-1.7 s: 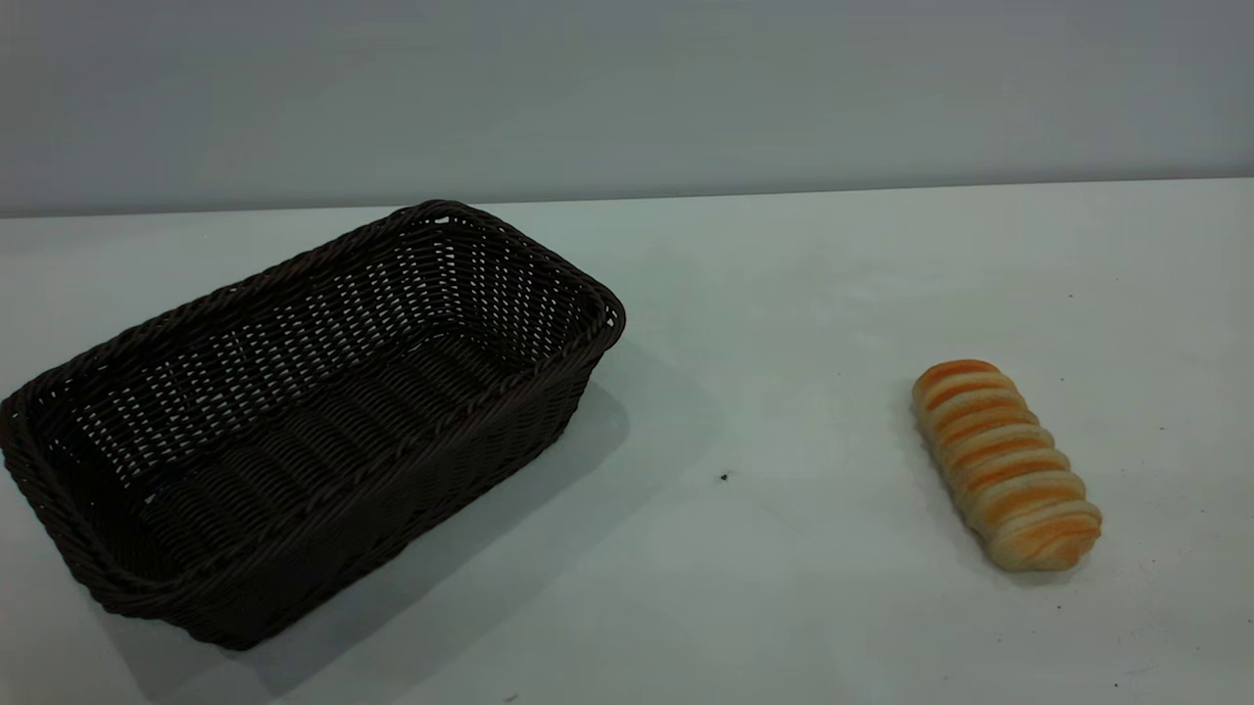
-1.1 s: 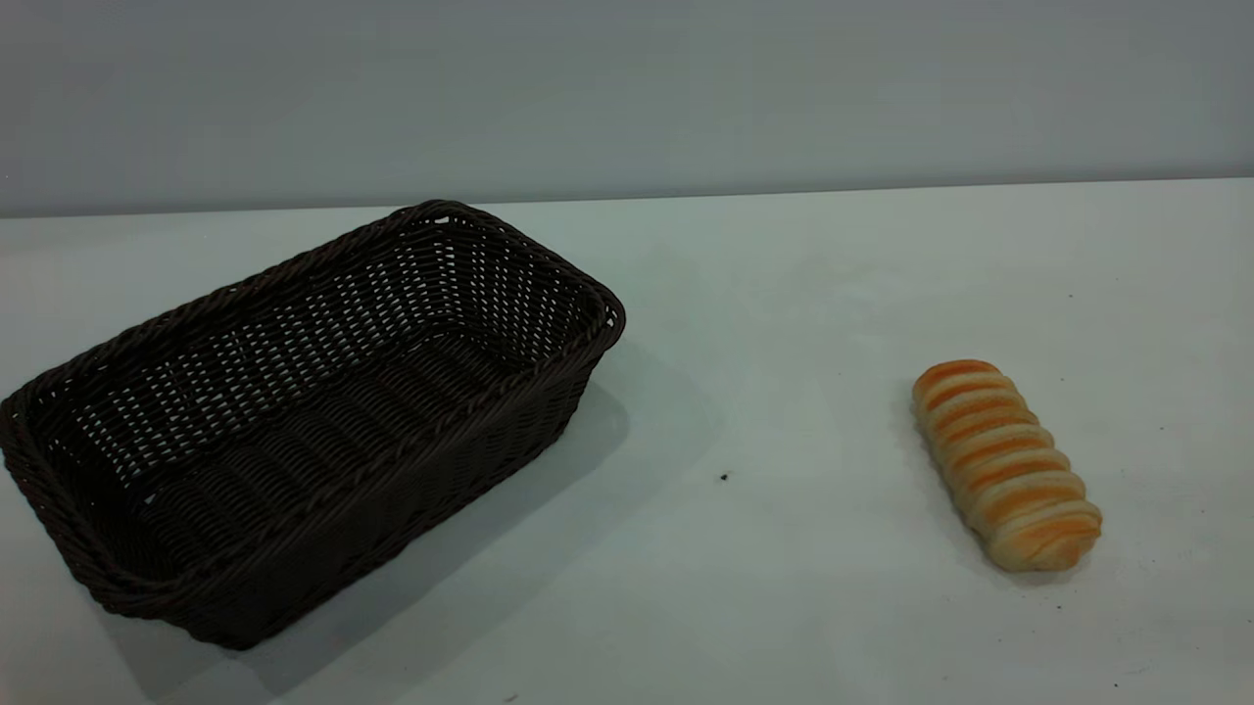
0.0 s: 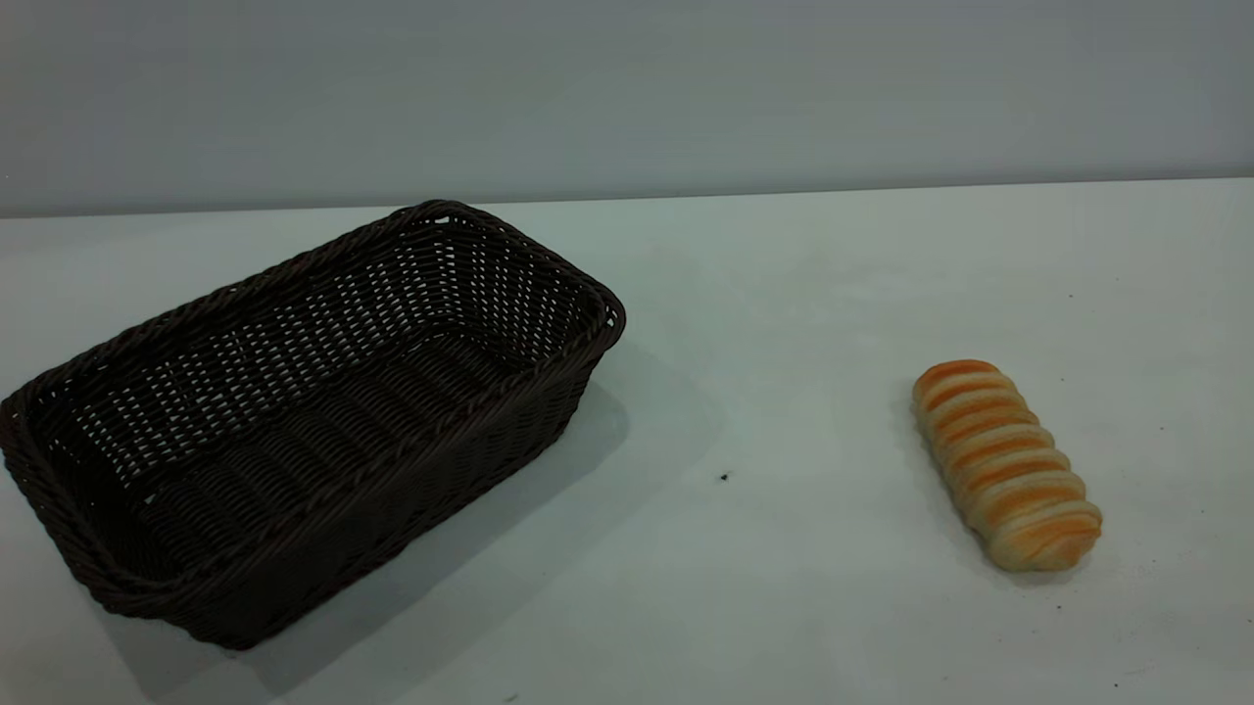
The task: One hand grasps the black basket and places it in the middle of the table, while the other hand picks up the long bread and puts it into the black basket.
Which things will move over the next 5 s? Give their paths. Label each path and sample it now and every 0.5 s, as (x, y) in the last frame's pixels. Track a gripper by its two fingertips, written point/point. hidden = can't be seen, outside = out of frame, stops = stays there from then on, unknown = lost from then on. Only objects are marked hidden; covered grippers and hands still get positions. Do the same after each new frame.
black wicker basket: (313, 421) (313, 421) (313, 421) (313, 421) (313, 421) (316, 419) (368, 414) (468, 410) (552, 415) (589, 437) (576, 439)
robot's left gripper: outside outside outside outside/(110, 452) outside/(78, 482) outside/(128, 492) (105, 549)/(183, 525) (178, 474)/(206, 467) (300, 428)/(322, 426) (350, 454)/(372, 453) (282, 422)/(382, 429)
robot's right gripper: outside outside outside outside outside outside outside outside outside outside (1207, 256)/outside

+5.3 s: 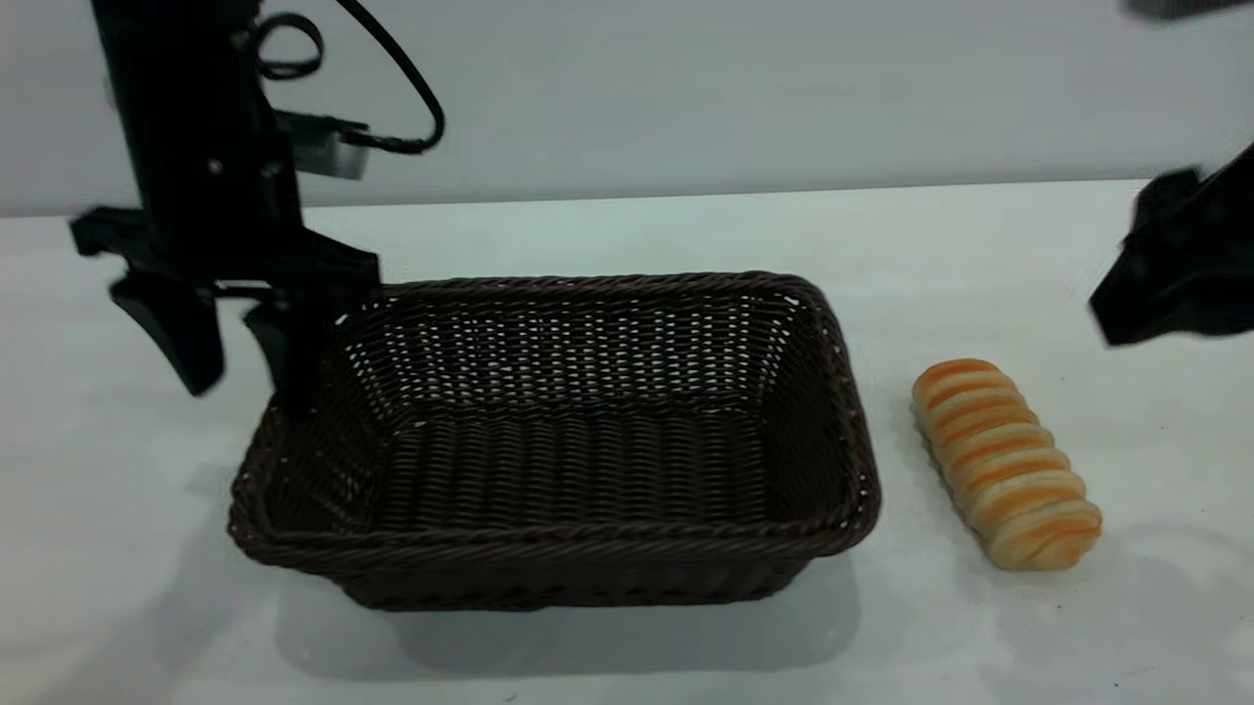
long striped bread: (1005, 464) (1005, 464) (1005, 464) (1040, 452) (996, 364) (817, 209) (712, 278) (565, 474) stops
robot's left gripper: (214, 381)/(304, 401) (114, 114)/(217, 132) outside outside outside outside outside outside outside outside outside
robot's right gripper: (1118, 314)/(1228, 279) (1051, 431)/(1146, 407) (987, 461)/(1072, 444) (1030, 478)/(1038, 477) (1090, 289)/(1096, 288) (842, 215)/(848, 213) (761, 274)/(782, 266) (752, 303)/(793, 284) (1013, 144)/(1057, 123) outside outside

